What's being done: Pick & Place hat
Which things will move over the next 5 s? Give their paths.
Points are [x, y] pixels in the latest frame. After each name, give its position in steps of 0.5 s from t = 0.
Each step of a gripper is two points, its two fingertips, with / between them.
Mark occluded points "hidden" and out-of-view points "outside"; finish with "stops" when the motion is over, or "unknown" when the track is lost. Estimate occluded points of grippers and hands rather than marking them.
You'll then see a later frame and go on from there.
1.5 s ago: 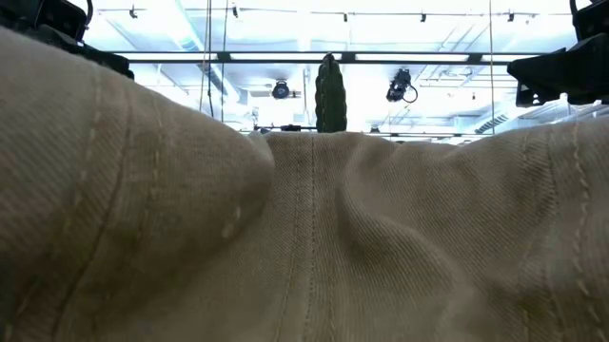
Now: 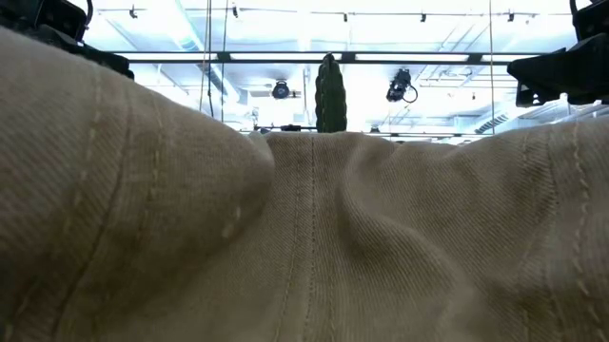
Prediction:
robot's right gripper: [509, 68]/[506, 69] [509, 68]/[506, 69] [509, 68]/[506, 69] [509, 68]/[506, 69] [515, 15]/[511, 18] outside outside outside outside outside outside

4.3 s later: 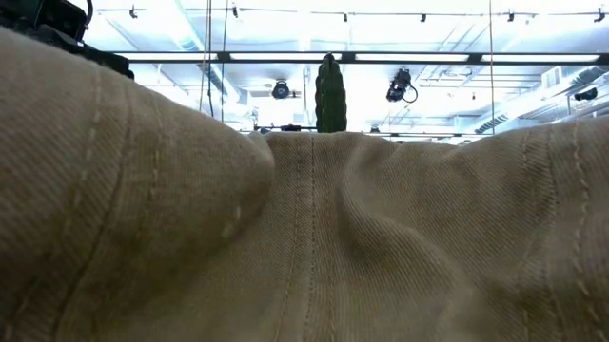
robot's right gripper: outside outside outside outside outside outside outside outside outside outside outside/[382, 26]

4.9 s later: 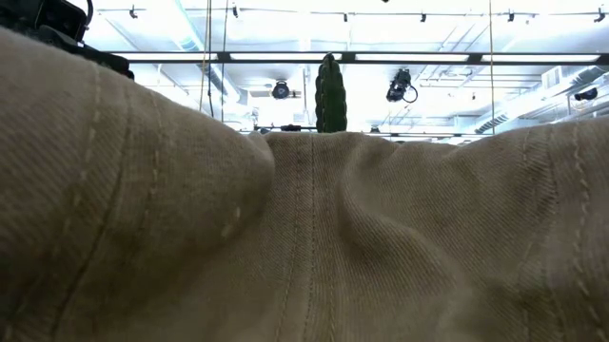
blue baseball cap: hidden hidden hidden [385, 141] [400, 106] [415, 107] [416, 144] hidden hidden hidden hidden
robot's right gripper: outside/[384, 2] [441, 132]/[395, 146] [410, 185]/[386, 187] [397, 158]/[397, 158] [394, 79]/[394, 80] [409, 89]/[409, 89] [410, 133]/[410, 133] [414, 184]/[414, 184] [425, 202]/[426, 202] [425, 203]/[425, 203] [423, 211]/[423, 211]

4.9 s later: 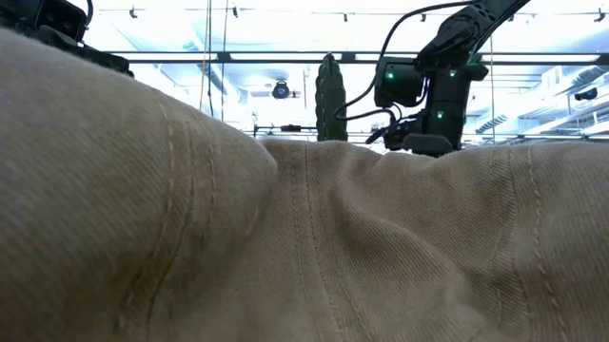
robot's left gripper: [125, 66]/[123, 65] [125, 66]/[123, 65] [125, 66]/[123, 65] [125, 66]/[123, 65] [126, 54]/[124, 52] [126, 41]/[124, 38] [133, 39]/[123, 32] [124, 47]/[57, 8] [104, 176]/[63, 172] [105, 200]/[69, 199] [63, 212]/[59, 212]
robot's right gripper: [425, 211]/[425, 211] [416, 211]/[417, 211] [413, 189]/[417, 191] [402, 149]/[408, 155] [342, 88]/[346, 99] [332, 11]/[330, 28] [336, 17]/[334, 35] stops

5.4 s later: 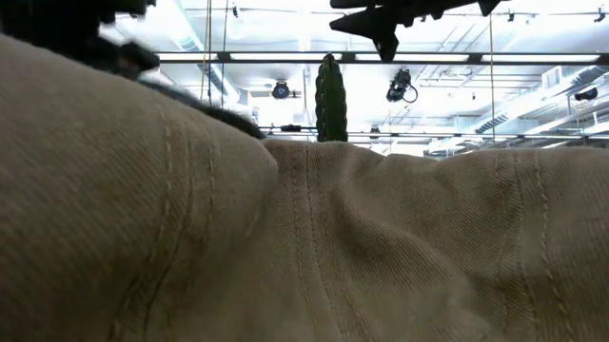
dark gray-blue baseball cap: [162, 143] [166, 40] [204, 44] [239, 47] [242, 39] [245, 43] [254, 52] [273, 63] [341, 73] [400, 90] [419, 133]
robot's left gripper: [77, 121]/[73, 121] [96, 34]/[92, 33] [135, 51]/[132, 50] [175, 55]/[173, 54] [189, 47]/[186, 46] [201, 50]/[199, 50] [203, 51]/[200, 51] [195, 57]/[175, 51] outside outside outside
robot's right gripper: [330, 6]/[329, 26] outside outside outside/[291, 18] [272, 12]/[269, 28] [266, 5]/[263, 28] [264, 23]/[263, 25] [273, 46]/[273, 46] [342, 44]/[342, 44] [400, 63]/[400, 63] [421, 131]/[421, 131]

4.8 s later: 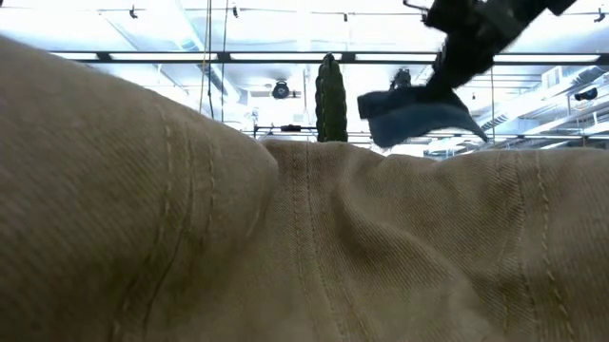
dark gray-blue baseball cap: [419, 116] [419, 159] hidden hidden hidden hidden hidden hidden hidden hidden hidden
robot's left gripper: outside [198, 52]/[187, 48] [198, 57]/[189, 52] [198, 57]/[189, 52] [198, 57]/[189, 52] [198, 58]/[189, 53] [191, 57]/[180, 52] [167, 60]/[155, 53] [143, 50]/[126, 41] [139, 51]/[120, 41] [139, 52]/[121, 42]
robot's right gripper: [416, 100]/[416, 100] [424, 151]/[424, 151] [432, 183]/[432, 183] [439, 204]/[439, 204] [432, 195]/[432, 195] [420, 170]/[421, 174] [402, 112]/[400, 126] [407, 46]/[398, 68] outside outside outside

